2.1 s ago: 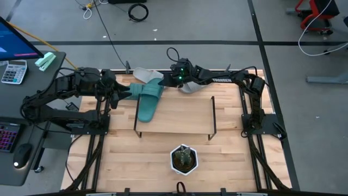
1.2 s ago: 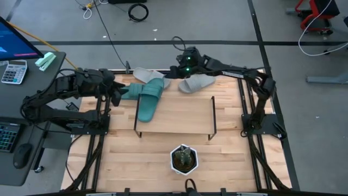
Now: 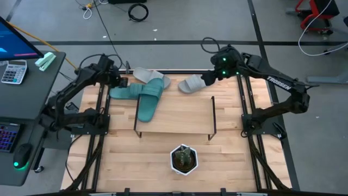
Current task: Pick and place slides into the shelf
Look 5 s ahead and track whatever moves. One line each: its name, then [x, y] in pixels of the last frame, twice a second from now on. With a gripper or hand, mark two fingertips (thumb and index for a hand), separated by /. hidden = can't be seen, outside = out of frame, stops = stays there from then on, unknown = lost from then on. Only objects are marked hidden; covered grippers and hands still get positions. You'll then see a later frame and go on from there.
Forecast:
teal slide: [129, 91] [129, 91] [129, 92] [129, 92] [128, 90] [123, 79] [123, 68] [128, 57] [135, 48] [145, 50] [153, 50]
robot's left gripper: [122, 85]/[127, 85] [128, 87]/[132, 86] [129, 88]/[135, 88] [134, 89]/[139, 88] [137, 87]/[137, 87] [131, 76]/[131, 76] [130, 67]/[130, 67] [132, 51]/[132, 51] [134, 46]/[134, 46] [143, 48]/[143, 48] [147, 49]/[147, 49]
robot's right gripper: [201, 78]/[208, 75] [201, 79]/[208, 76] [201, 79]/[208, 76] [201, 79]/[208, 76] [201, 81]/[207, 78] [201, 80]/[206, 78] [201, 81]/[206, 78] [192, 71]/[196, 66] [186, 56]/[190, 50] [173, 61]/[178, 52] [165, 62]/[172, 52]

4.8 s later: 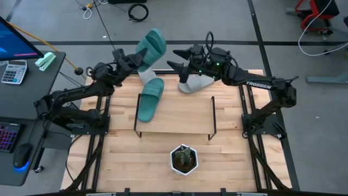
teal slide: [150, 50] [157, 51] [163, 52] [165, 54] [163, 51] [164, 51] [165, 50] [177, 38] [181, 52] [176, 74] [173, 82]
robot's left gripper: [147, 49]/[147, 49] [149, 49]/[149, 49] [165, 56]/[165, 56] [162, 53]/[162, 53] [162, 53]/[162, 53] [162, 52]/[161, 52] [162, 53]/[161, 54] [157, 55]/[155, 58] [153, 56]/[150, 59] [152, 61]/[149, 65] [149, 64]/[148, 68]
robot's right gripper: [167, 62]/[173, 51] [162, 61]/[168, 52] [163, 57]/[167, 48] [162, 63]/[166, 54] [166, 60]/[170, 53] [167, 57]/[169, 55] [169, 52]/[170, 51] [183, 38]/[185, 37] [190, 49]/[191, 49] [180, 68]/[181, 69] [176, 76]/[177, 76]

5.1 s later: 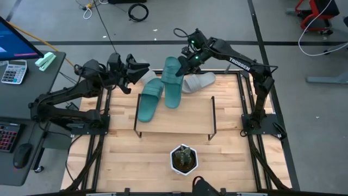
teal slide: [173, 82] [173, 86] [170, 85] [169, 89] [168, 93] [166, 96] [165, 99] stops
robot's right gripper: [176, 75]/[177, 76] [176, 79]/[178, 80] [173, 81]/[175, 82] [177, 81]/[177, 83] [172, 89]/[173, 91] [170, 90]/[171, 92] [169, 93]/[170, 94] [168, 92]/[169, 94] [168, 93]/[171, 96] stops

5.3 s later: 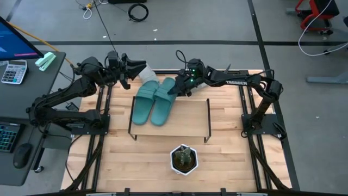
robot's right gripper: [168, 93]/[171, 96] [168, 96]/[173, 98] [168, 95]/[173, 97] [168, 95]/[174, 97] [168, 96]/[175, 98] [168, 95]/[175, 97] [168, 94]/[176, 97] [169, 95]/[177, 98] [169, 92]/[177, 96] [171, 91]/[179, 96] [170, 86]/[177, 91]

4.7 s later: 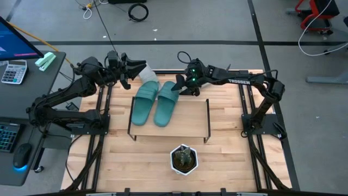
robot's left gripper: [146, 62]/[146, 64] [146, 62]/[146, 64] [146, 62]/[146, 64] [146, 62]/[146, 64] [146, 62]/[146, 64] [146, 62]/[146, 64] [146, 62]/[146, 64] [149, 63]/[149, 66] [151, 58]/[152, 60] [150, 54]/[152, 55] [148, 51]/[149, 52]
robot's right gripper: [171, 90]/[179, 94] [170, 86]/[177, 91] [169, 84]/[176, 89] [169, 86]/[175, 90] [168, 85]/[175, 90] [169, 88]/[176, 93] [187, 79]/[195, 83] [202, 73]/[212, 75] [198, 73]/[207, 72] [207, 69]/[216, 70] [209, 69]/[218, 73]

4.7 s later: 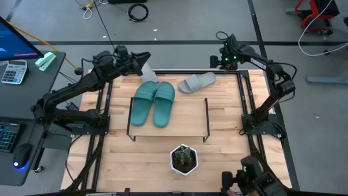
white slide: [197, 83] [197, 83] [197, 83] [196, 83] [194, 83] [192, 79] [193, 63] [191, 67] [190, 82] [193, 97] [195, 111]
human hand: [227, 191]/[235, 193] [222, 186]/[231, 189] [219, 185]/[228, 188] [216, 188]/[224, 188] [220, 188]/[224, 187] [225, 189]/[228, 186] outside outside outside outside outside
robot's right gripper: [209, 67]/[218, 69] [208, 72]/[217, 76] [208, 76]/[217, 80] [204, 79]/[212, 81] [208, 79]/[211, 80] [206, 73]/[207, 73] [213, 57]/[214, 57] [205, 55]/[205, 56] [197, 70]/[197, 71] [199, 82]/[199, 82] [200, 91]/[200, 91]

